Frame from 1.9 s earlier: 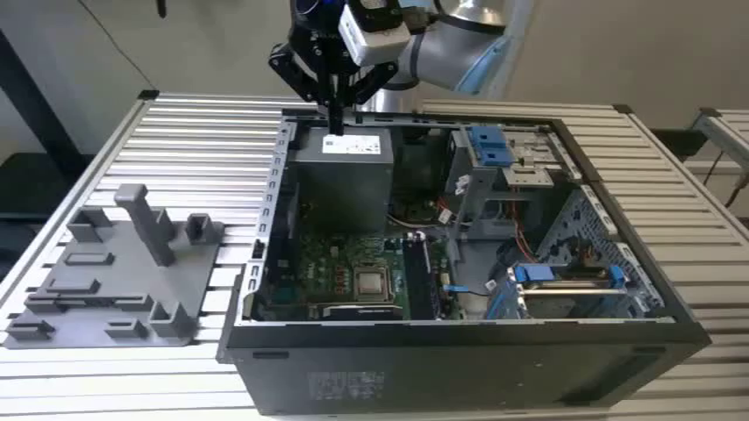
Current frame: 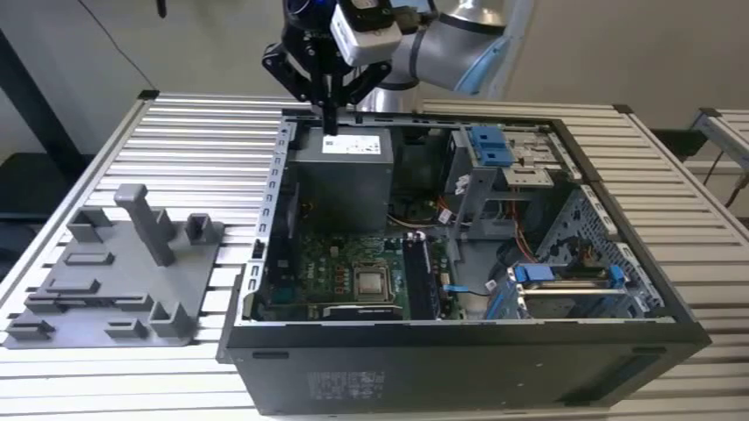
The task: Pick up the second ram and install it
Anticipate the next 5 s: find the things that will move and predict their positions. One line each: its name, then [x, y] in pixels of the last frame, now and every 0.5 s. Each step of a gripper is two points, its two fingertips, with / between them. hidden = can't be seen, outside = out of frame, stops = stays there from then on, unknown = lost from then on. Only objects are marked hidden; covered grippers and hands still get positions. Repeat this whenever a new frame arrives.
gripper: [331, 131]/[331, 130] [327, 131]/[326, 131] [320, 131]/[320, 131] [316, 131]/[316, 131] [314, 131]/[314, 131] [310, 131]/[310, 131] [305, 131]/[304, 131] [296, 131]/[296, 131] [287, 131]/[287, 131] [277, 131]/[277, 131] [268, 131]/[267, 131]

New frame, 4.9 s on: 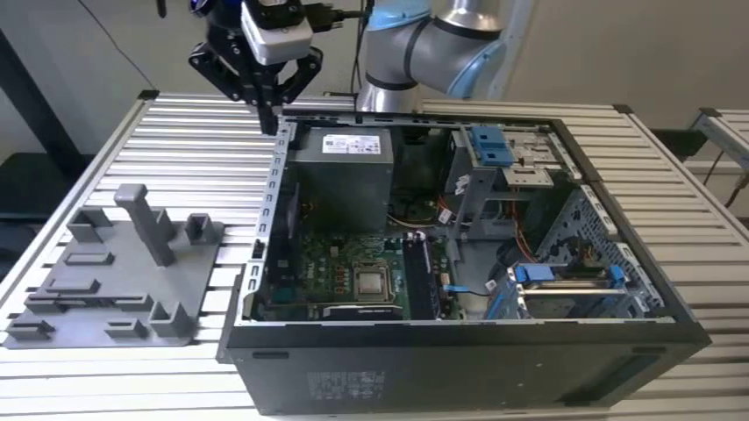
gripper: [270, 131]/[269, 131] [260, 131]/[259, 131] [251, 132]/[250, 132] [240, 132]/[240, 132] [229, 132]/[229, 132] [218, 133]/[218, 133] [210, 133]/[209, 133] [202, 133]/[202, 133] [194, 133]/[193, 133] [187, 133]/[186, 133] [182, 133]/[181, 133]

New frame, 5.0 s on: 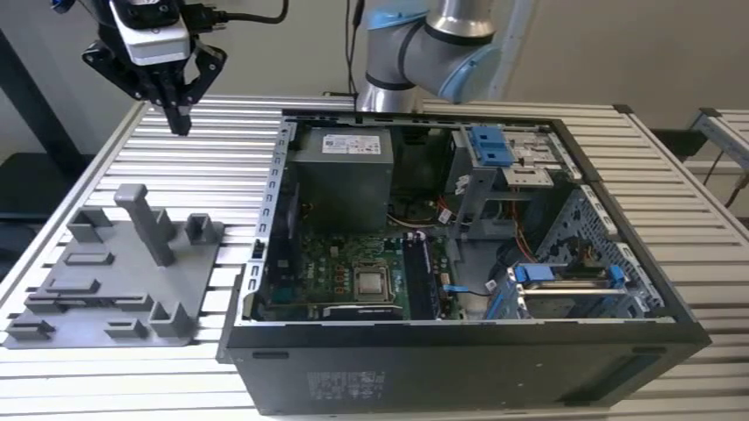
gripper: [182, 133]/[181, 133] [171, 133]/[171, 133] [161, 133]/[161, 133] [153, 133]/[152, 133] [142, 133]/[141, 133] [128, 133]/[127, 133] [110, 134]/[109, 134] [90, 134]/[90, 134] [73, 135]/[72, 135] [66, 135]/[65, 135] [66, 136]/[65, 136]

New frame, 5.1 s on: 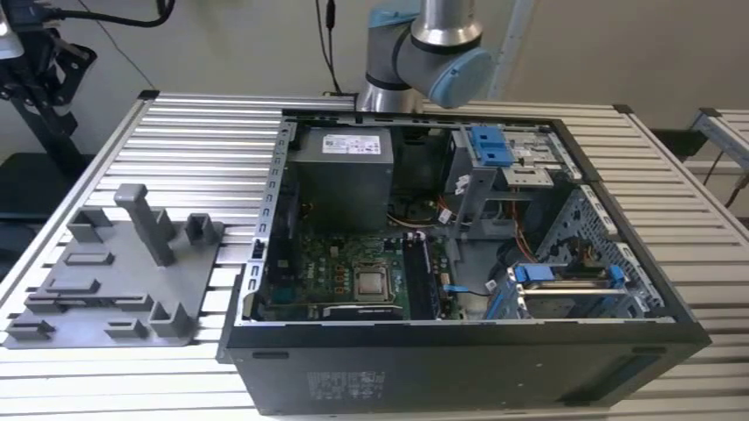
gripper: [66, 137]/[65, 137] [61, 147]/[60, 147] [53, 158]/[52, 158] [45, 169]/[44, 169] [44, 171]/[44, 171] [32, 175]/[31, 175] [24, 181]/[24, 181] [18, 195]/[17, 195] [11, 213]/[11, 213] [14, 227]/[14, 227] [21, 230]/[21, 230]

